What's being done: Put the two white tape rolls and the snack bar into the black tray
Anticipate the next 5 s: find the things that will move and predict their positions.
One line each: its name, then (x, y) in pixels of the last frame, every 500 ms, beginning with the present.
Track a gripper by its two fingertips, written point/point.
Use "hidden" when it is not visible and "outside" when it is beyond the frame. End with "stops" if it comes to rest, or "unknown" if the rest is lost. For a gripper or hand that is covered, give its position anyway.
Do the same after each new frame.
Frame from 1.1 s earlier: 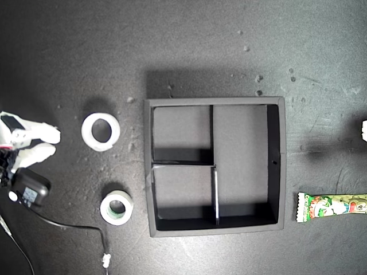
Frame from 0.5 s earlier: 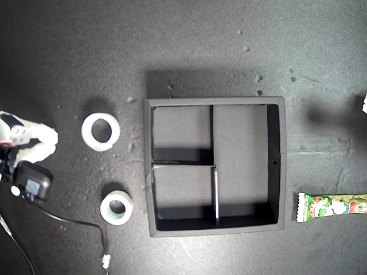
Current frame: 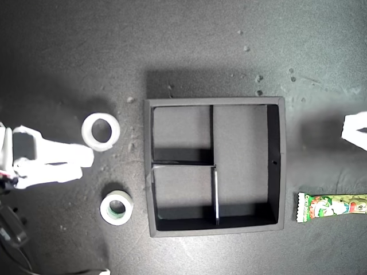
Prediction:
thin white tape roll: (101, 132) (101, 132) (101, 132) (100, 132) (125, 129) (156, 126) (175, 127) (183, 130) stops
left gripper: (93, 158)/(81, 172) (99, 141)/(87, 151) (106, 124)/(92, 129) (104, 129)/(91, 132) (126, 130)/(113, 132) (154, 129)/(140, 132) (173, 130)/(160, 133) (184, 132)/(165, 137) (172, 133)/(156, 143) (117, 174)/(105, 184) (116, 203)/(102, 210)
right gripper: (345, 120)/(342, 134) (345, 121)/(342, 135) (345, 122)/(342, 136) (346, 118)/(343, 131) (350, 93)/(345, 117) (355, 62)/(347, 100) (363, 54)/(348, 106) outside (325, 221)/(343, 236) (336, 207)/(344, 250) (350, 187)/(357, 232)

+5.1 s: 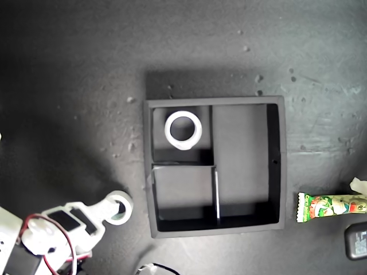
thick white tape roll: (117, 207) (117, 207) (113, 206) (109, 206) (156, 212) (183, 205) (183, 198) stops
green wrapped snack bar: (352, 205) (352, 205) (352, 205) (353, 205) (353, 197) (345, 183) (331, 159) (309, 148) (280, 151) (251, 154) (243, 155)
left gripper: (118, 206)/(104, 213) (122, 213)/(108, 221) (116, 207)/(104, 218) (110, 208)/(99, 218) (157, 213)/(146, 222) (184, 206)/(172, 214) (193, 196)/(175, 206) (173, 183)/(153, 194) (126, 162)/(114, 173) (79, 140)/(74, 152) (66, 133)/(61, 146)
right gripper: (352, 184)/(359, 228) (351, 179)/(357, 225) (348, 183)/(354, 220) (348, 197)/(350, 213) (352, 191)/(349, 206) (342, 171)/(342, 189) (319, 154)/(327, 169) (311, 152)/(322, 162) (320, 153)/(326, 164) (328, 155)/(330, 166) (341, 145)/(342, 156)

